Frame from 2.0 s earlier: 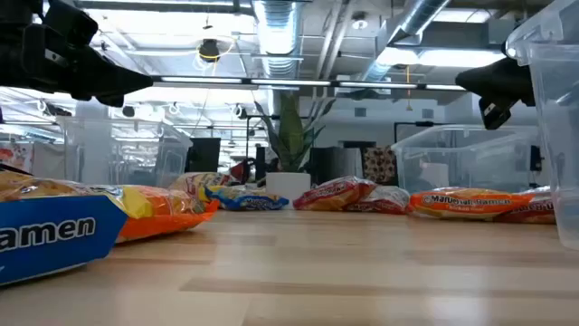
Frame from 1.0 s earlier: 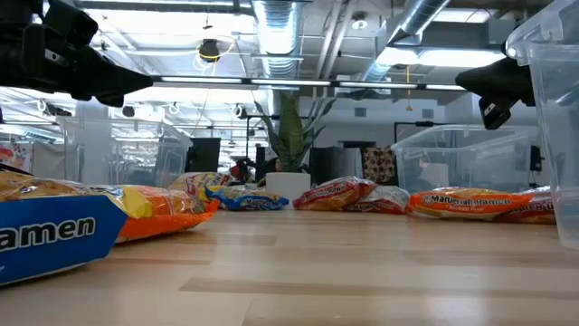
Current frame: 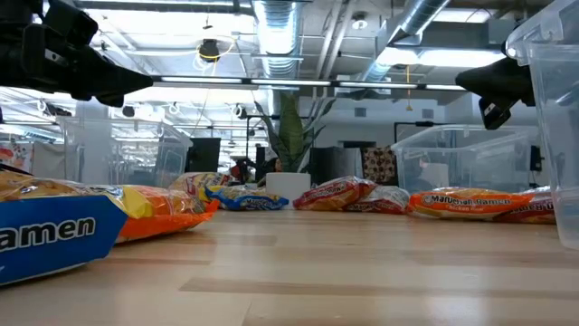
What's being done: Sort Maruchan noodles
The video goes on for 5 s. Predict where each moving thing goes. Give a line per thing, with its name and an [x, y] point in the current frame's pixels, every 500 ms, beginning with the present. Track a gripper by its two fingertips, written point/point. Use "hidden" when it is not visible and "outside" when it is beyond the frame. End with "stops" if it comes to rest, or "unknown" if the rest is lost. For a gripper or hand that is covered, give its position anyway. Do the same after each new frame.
robot's right gripper: [461, 81]/[458, 84] [461, 81]/[458, 84] [461, 81]/[458, 84] [461, 81]/[458, 84] [461, 81]/[458, 84] [461, 81]/[458, 84] [461, 81]/[458, 84] [461, 81]/[458, 84] [458, 33]/[456, 37] [437, 22]/[434, 28] [444, 124]/[443, 130]

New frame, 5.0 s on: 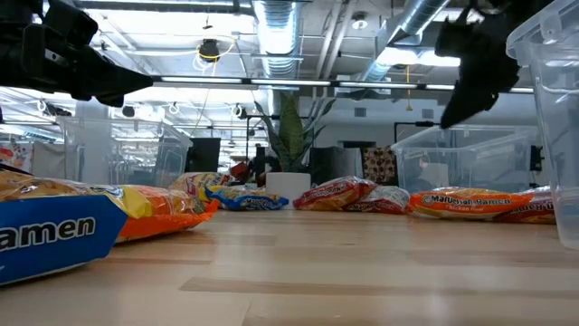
orange ramen packet: [470, 204] [470, 204] [460, 206] [447, 192] [416, 95] [450, 88] [454, 147] [442, 190] stops
orange ramen packet: [150, 213] [150, 213] [150, 213] [150, 213] [150, 213] [150, 213] [150, 213] [150, 213] [150, 213] [150, 213] [187, 210]
robot's right gripper: [444, 124]/[443, 130] [450, 190]/[447, 186] [454, 223]/[450, 216] [428, 177]/[427, 176] [413, 51]/[414, 51] [448, 69]/[449, 69] [448, 96]/[455, 94] [377, 22]/[378, 41] outside [128, 29]/[129, 34] [92, 166]/[92, 166]

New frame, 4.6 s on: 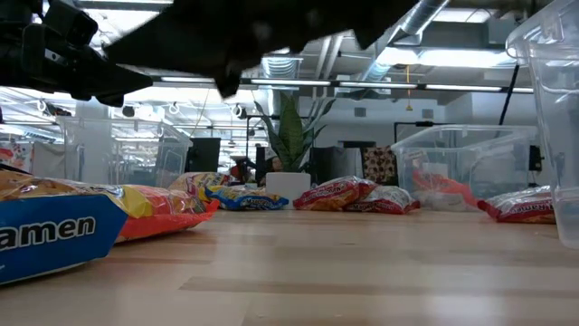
orange ramen packet: [150, 213] [196, 209] [242, 205] [356, 205] [393, 206] [387, 206] [377, 206] [378, 188] [386, 158] [407, 101] [446, 107]
robot's right gripper: [114, 63]/[114, 64] [113, 187]/[113, 187] [275, 208]/[275, 208] [386, 199]/[386, 198] [393, 165]/[393, 164] [400, 185]/[405, 188] [394, 202]/[402, 201] [398, 216]/[402, 214] [394, 161]/[394, 161] [409, 81]/[409, 81] [456, 102]/[456, 102]

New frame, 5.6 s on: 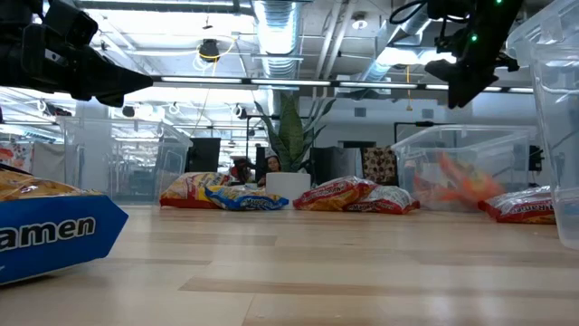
robot's left gripper: [151, 82]/[151, 82] [151, 82]/[151, 82] [151, 82]/[151, 82] [151, 82]/[151, 82] [151, 67]/[151, 67] [152, 36]/[152, 36] [211, 78]/[211, 78] [219, 156]/[219, 156] [216, 163]/[216, 163] [219, 167]/[219, 167] [217, 167]/[217, 167]
robot's right gripper: [449, 108]/[460, 106] [409, 91]/[421, 94] [385, 52]/[389, 65] [365, 67]/[373, 78] [345, 61]/[348, 70] [340, 51]/[344, 60] [338, 53]/[344, 62] [339, 56]/[344, 65] stops

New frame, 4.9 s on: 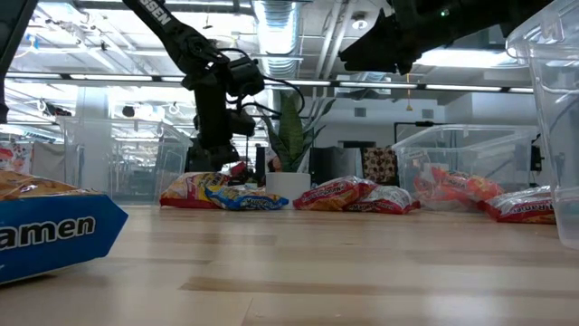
orange ramen packet: [246, 192] [246, 192] [246, 192] [240, 193] [237, 194] [237, 194] [237, 194] [235, 194] [234, 195] [233, 198] [239, 201]
red and yellow ramen packet: [199, 190] [199, 190] [198, 191] [186, 195] [179, 197] [179, 197] [179, 197] [179, 197] [178, 197] [166, 199] [125, 199]
blue ramen packet: [246, 198] [246, 198] [246, 198] [254, 199] [259, 199] [259, 199] [259, 199] [259, 199] [267, 199] [296, 201] [324, 201]
robot's left gripper: [217, 167]/[217, 167] [216, 169]/[216, 169] [213, 175]/[213, 175] [214, 187]/[214, 187] [225, 167]/[225, 167] [217, 167]/[217, 167] [220, 177]/[220, 177] [212, 186]/[212, 186] [211, 199]/[211, 199] [211, 210]/[211, 210] [233, 211]/[233, 211]

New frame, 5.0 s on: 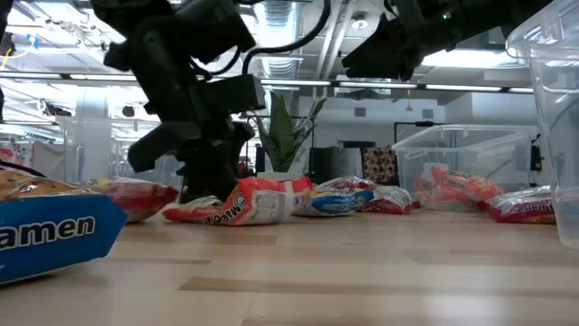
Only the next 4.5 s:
orange ramen packet: [239, 201] [230, 202] [230, 202] [232, 201] [243, 172] [296, 126] [395, 111] [445, 143] [438, 168] [442, 171]
robot's left gripper: [233, 211]/[233, 211] [239, 95]/[239, 95] [222, 37]/[222, 37] [225, 47]/[225, 47] [228, 45]/[228, 45] [228, 44]/[228, 44] [229, 42]/[229, 42] [230, 44]/[230, 44] [227, 58]/[227, 57] [148, 115]/[125, 98]
robot's right gripper: [342, 64]/[347, 74] [327, 67]/[321, 83] [273, 158]/[269, 162] [259, 213]/[255, 206] [270, 203]/[270, 202] [339, 75]/[339, 75] [433, 72]/[433, 72] [441, 110]/[447, 108] [424, 103]/[445, 100] [418, 97]/[438, 95]

